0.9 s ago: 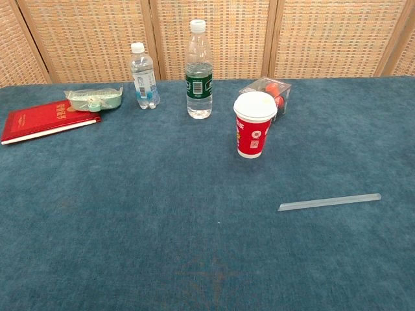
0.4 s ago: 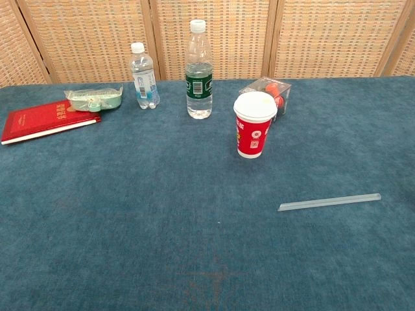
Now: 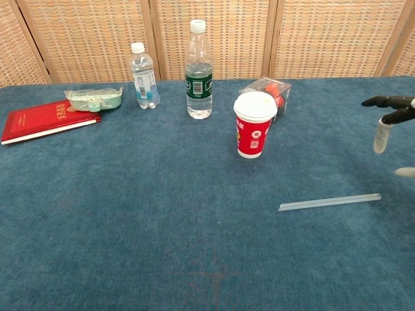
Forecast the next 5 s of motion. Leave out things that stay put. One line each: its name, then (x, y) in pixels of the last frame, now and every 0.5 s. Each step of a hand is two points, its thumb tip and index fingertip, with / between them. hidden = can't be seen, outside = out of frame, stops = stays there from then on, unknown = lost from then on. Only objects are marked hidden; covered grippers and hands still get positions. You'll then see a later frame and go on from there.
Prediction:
clear plastic straw: (329, 202) (329, 202) (329, 202) (329, 202) (327, 203) (346, 171) (378, 82) (335, 56) (302, 44) (286, 51) (282, 59)
robot hand: (396, 172)/(379, 152) (368, 195)/(357, 183) (368, 205)/(360, 194) (361, 202)/(354, 194) (358, 199)/(355, 196) (377, 165)/(372, 161) (414, 70)/(412, 64) (365, 28)/(361, 24) (325, 6)/(319, 3) (304, 13)/(297, 10) (299, 22)/(292, 19)

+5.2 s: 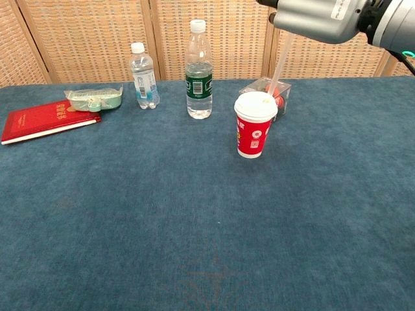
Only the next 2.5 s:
clear plastic straw: (281, 63) (272, 79) (269, 96) (265, 105) (270, 106) (271, 106)
robot hand: (297, 26)/(289, 23) (282, 46)/(275, 44) (277, 65)/(269, 63) (270, 74)/(262, 73) (279, 66)/(237, 56) (326, 37)/(281, 7)

